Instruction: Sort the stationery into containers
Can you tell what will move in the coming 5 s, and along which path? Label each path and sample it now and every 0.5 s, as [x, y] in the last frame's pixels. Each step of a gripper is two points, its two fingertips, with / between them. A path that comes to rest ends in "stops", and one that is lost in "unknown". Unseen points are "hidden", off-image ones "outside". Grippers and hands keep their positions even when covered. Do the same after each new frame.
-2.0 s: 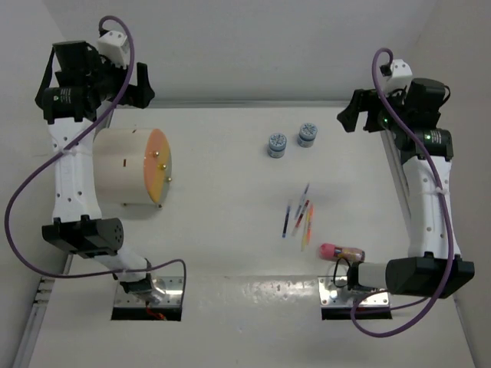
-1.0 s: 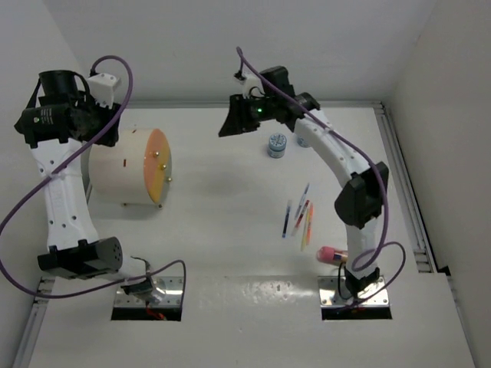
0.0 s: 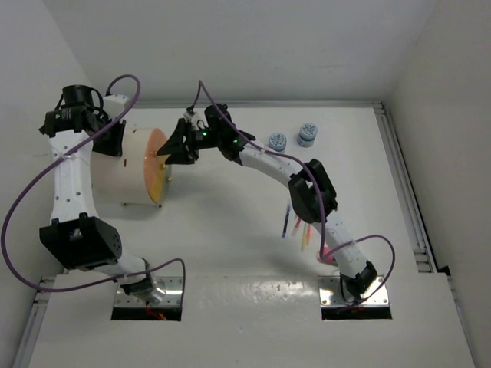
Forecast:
orange drawer with brass knob: [152, 157] [152, 157] [152, 157] [152, 157] [152, 157] [152, 157] [153, 157] [155, 157] [160, 157] [166, 158] [166, 158]
robot's left gripper: [118, 153]/[122, 154] [121, 149]/[125, 151] [125, 147]/[129, 148] [128, 144]/[130, 145] [129, 143]/[131, 144] [130, 140]/[133, 141] [130, 139]/[133, 139] [132, 138]/[134, 138] stops
robot's right gripper: [158, 154]/[165, 161] [160, 158]/[164, 163] [156, 149]/[159, 153] [157, 148]/[160, 153] [158, 151]/[162, 156] [156, 150]/[160, 154] [155, 154]/[157, 156] [164, 152]/[166, 154] [178, 152]/[180, 154] [184, 148]/[190, 158] [201, 154]/[211, 167]

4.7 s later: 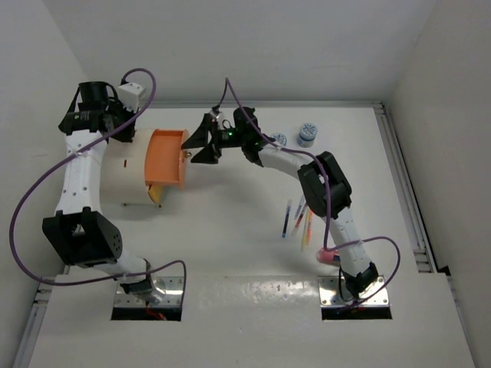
orange highlighter pen: [309, 225] [309, 225] [309, 225] [309, 225] [309, 225] [309, 225] [310, 225] [312, 225] [327, 224] [358, 223] [376, 223]
yellow highlighter pen: [305, 231] [305, 231] [305, 231] [305, 231] [305, 231] [306, 231] [307, 231] [309, 231] [316, 231] [327, 230] [327, 230]
robot's left gripper: [132, 135]/[134, 136] [128, 132]/[139, 136] [114, 129]/[137, 134] [105, 123]/[131, 128] stops
robot's right gripper: [183, 147]/[191, 160] [221, 152]/[232, 163] [288, 183]/[302, 184] [316, 225]/[338, 229] [304, 222]/[316, 224] [305, 225]/[313, 226] [307, 226]/[310, 227] [308, 220]/[308, 220] [307, 225]/[309, 225] [305, 218]/[312, 219] [365, 207]/[391, 207]

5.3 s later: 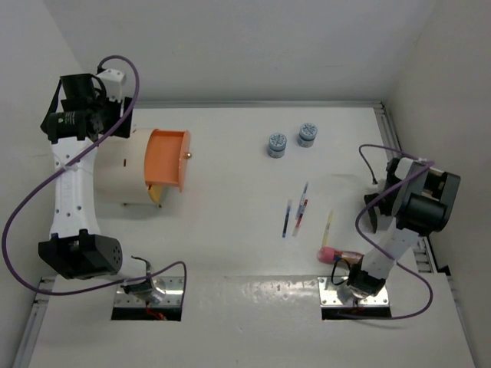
orange highlighter pen: hidden [412, 229] [415, 231] [415, 231] [415, 231] [415, 231] hidden [287, 114] [195, 98] [184, 107] [173, 116]
robot's left gripper: [102, 122]/[127, 127] [97, 117]/[123, 124] [102, 118]/[126, 123] [104, 117]/[128, 123] [106, 117]/[129, 123] [106, 117]/[129, 123] [107, 116]/[130, 122] [115, 117]/[138, 120] [119, 120]/[141, 124] [143, 131]/[157, 138] [152, 127]/[166, 136]
robot's right gripper: [375, 232]/[399, 231] [375, 234]/[393, 233] [407, 203]/[413, 203] [413, 220]/[416, 220] [412, 223]/[417, 223] [415, 225]/[416, 225] [400, 192]/[401, 192] [270, 118]/[270, 118] [196, 88]/[196, 88] [168, 112]/[168, 112] [167, 113]/[167, 114]

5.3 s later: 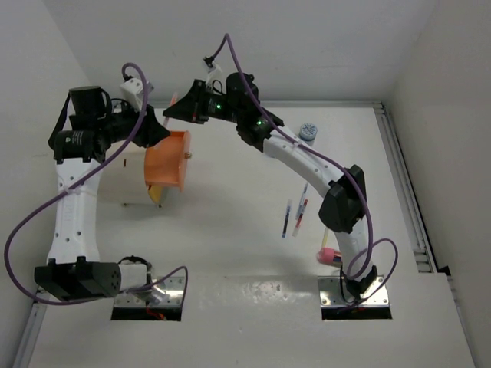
orange highlighter pen: [165, 123] [157, 122] [160, 138] [163, 146] [175, 158] [178, 159] stops
yellow highlighter pen: [327, 230] [327, 230] [327, 230] [327, 230] [327, 230] [327, 230] [327, 230] [316, 213] [268, 142] [239, 123] [223, 113]
robot's left gripper: [163, 128]/[168, 132] [156, 133]/[159, 133] [160, 147]/[162, 148] [162, 155]/[164, 156] [152, 133]/[171, 140] [145, 107]/[164, 114] [146, 110]/[165, 116] [152, 113]/[170, 121] [208, 110]/[217, 124] [245, 123]/[247, 134] [228, 111]/[229, 113]
robot's right gripper: [164, 113]/[165, 113] [199, 107]/[209, 111] [262, 115]/[274, 119] [298, 143]/[312, 149] [305, 150]/[319, 155] [324, 210]/[334, 212] [324, 222]/[331, 224] [315, 204]/[315, 204] [270, 107]/[270, 107] [240, 112]/[240, 112] [238, 109]/[249, 108]

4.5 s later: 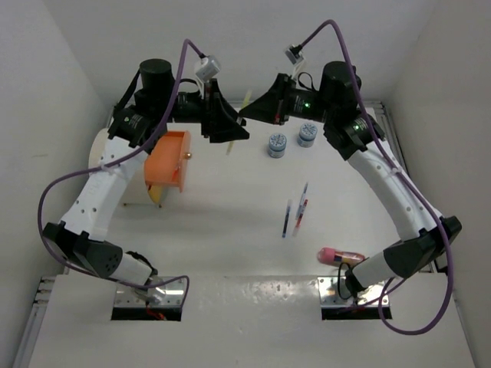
yellow highlighter pen: [239, 123] [223, 113] [169, 123] [157, 139] [162, 152] [171, 161] stops
robot's left gripper: [245, 123]/[247, 134] [227, 111]/[229, 113] [161, 122]/[164, 124] [155, 147]/[158, 148] [162, 157]/[164, 158] [154, 155]/[171, 160] [141, 107]/[154, 112] [161, 141]/[167, 144] [168, 164]/[175, 166] [171, 165]/[176, 167] [171, 162]/[172, 163]
robot's right gripper: [240, 112]/[240, 112] [238, 108]/[249, 108] [285, 127]/[300, 132] [289, 138]/[306, 142] [291, 140]/[308, 146] [292, 143]/[309, 147] [299, 176]/[317, 181] stops

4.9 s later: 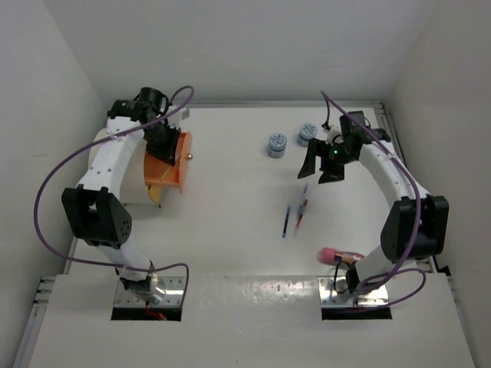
red pen: [301, 218] [301, 218] [301, 218] [301, 218] [301, 218] [309, 218] [268, 149] [224, 124] [219, 123] [183, 108] [164, 125]
light blue clear pen: [302, 201] [302, 201] [302, 201] [302, 201] [298, 200] [296, 199] [299, 200] [303, 201] [308, 202] [312, 204] [317, 205]
robot's left gripper: [171, 163]/[173, 164] [158, 134]/[171, 138] [150, 113]/[163, 117] [148, 105]/[162, 109] [147, 106]/[161, 110] [149, 108]/[163, 113] [185, 116]/[194, 121] [216, 126]/[218, 130] [219, 127]/[220, 129] [186, 98]/[188, 99] [154, 143]/[156, 144]
robot's right gripper: [300, 177]/[318, 182] [301, 177]/[317, 181] [311, 199]/[318, 201] [297, 219]/[308, 219] [297, 230]/[306, 230] [312, 235]/[312, 235] [273, 160]/[273, 160] [214, 140]/[214, 140] [213, 143]/[213, 142] [225, 147]/[235, 140] [255, 158]/[268, 154]

